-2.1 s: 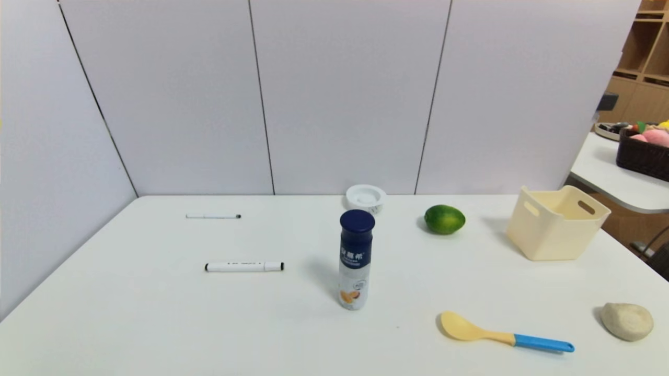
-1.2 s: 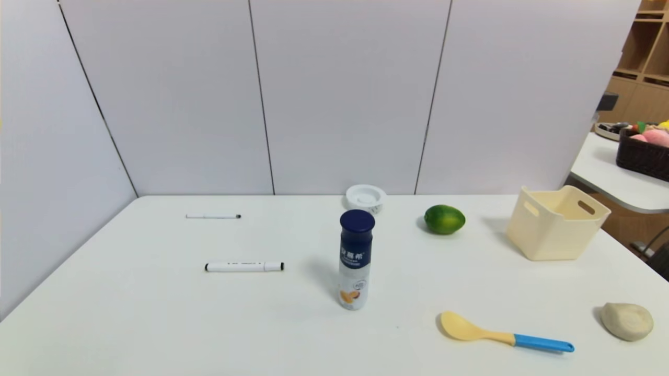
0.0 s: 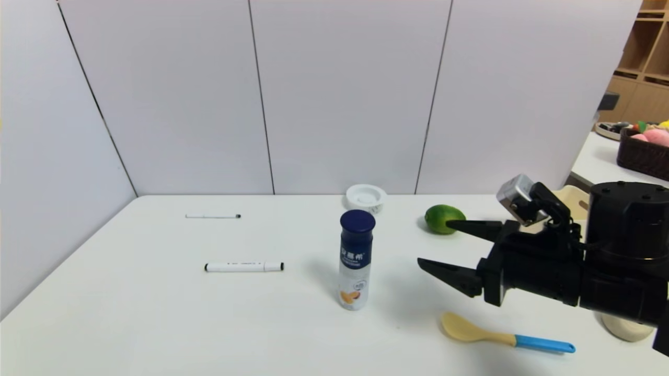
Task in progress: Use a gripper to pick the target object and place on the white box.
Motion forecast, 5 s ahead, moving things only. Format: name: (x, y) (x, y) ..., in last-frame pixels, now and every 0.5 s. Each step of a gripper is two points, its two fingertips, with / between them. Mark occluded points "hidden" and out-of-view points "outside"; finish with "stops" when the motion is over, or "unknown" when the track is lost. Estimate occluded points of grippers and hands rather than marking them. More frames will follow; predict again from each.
white bottle with dark blue cap: (354, 260) (354, 260) (354, 260) (354, 260) (354, 260) (356, 258) (358, 254) (377, 215) (403, 175) (478, 140) (530, 131)
robot's right gripper: (419, 268)/(447, 231) (387, 280)/(405, 231) (363, 278)/(382, 230) (338, 265)/(358, 222) (329, 268)/(349, 228) (328, 261)/(347, 226) (333, 252)/(342, 235) (339, 239)/(348, 223) (380, 164)/(390, 156) (459, 131)/(471, 127) (508, 118)/(522, 116)

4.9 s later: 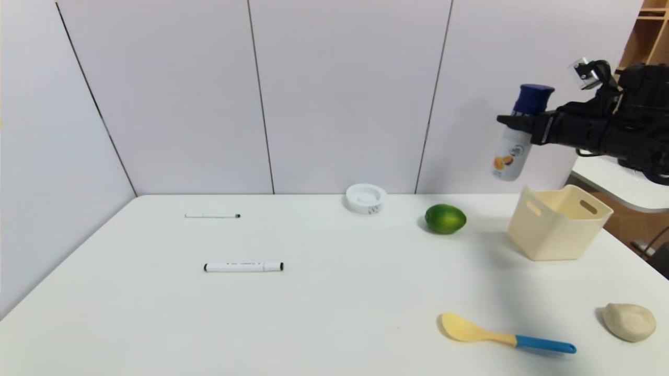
white bottle with dark blue cap: (522, 132) (551, 131) (571, 142) (570, 157) (562, 172) (556, 181) (544, 199) (542, 202) stops
robot's right gripper: (499, 120)/(513, 117) (531, 117)/(546, 115) (550, 127)/(566, 125) (551, 143)/(568, 141) (544, 162)/(559, 159) (539, 167)/(554, 164) (534, 169)/(558, 164) (544, 160)/(577, 155) (592, 140)/(634, 134) (632, 209)/outside (644, 328)/outside

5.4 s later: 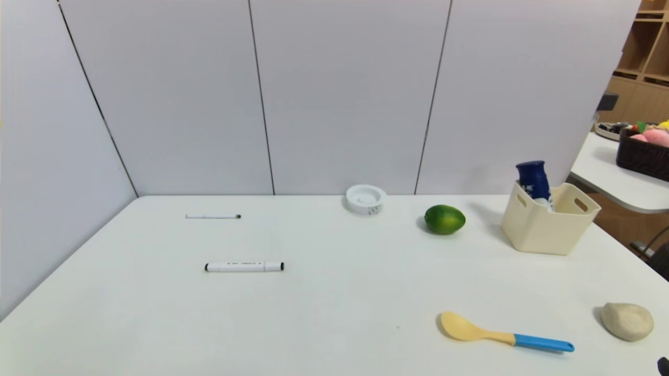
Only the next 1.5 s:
robot's right gripper: (645, 364)/outside outside outside outside

